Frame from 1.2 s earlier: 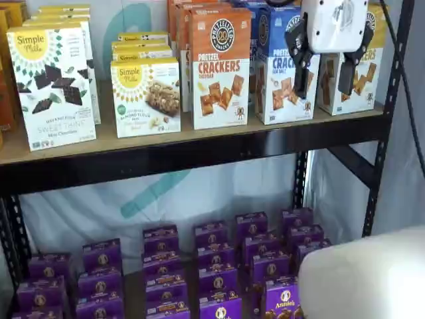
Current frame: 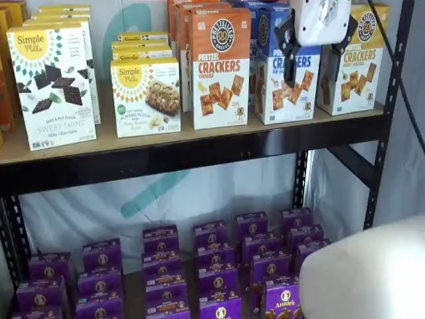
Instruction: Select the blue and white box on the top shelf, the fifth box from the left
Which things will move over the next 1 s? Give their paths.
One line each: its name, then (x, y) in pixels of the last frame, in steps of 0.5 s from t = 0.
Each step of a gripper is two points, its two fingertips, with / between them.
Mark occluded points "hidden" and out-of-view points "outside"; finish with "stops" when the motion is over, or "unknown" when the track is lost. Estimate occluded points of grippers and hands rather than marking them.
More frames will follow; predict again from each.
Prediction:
robot gripper: (289, 86)/(330, 84) (284, 68)/(326, 68) (282, 53)/(321, 49)

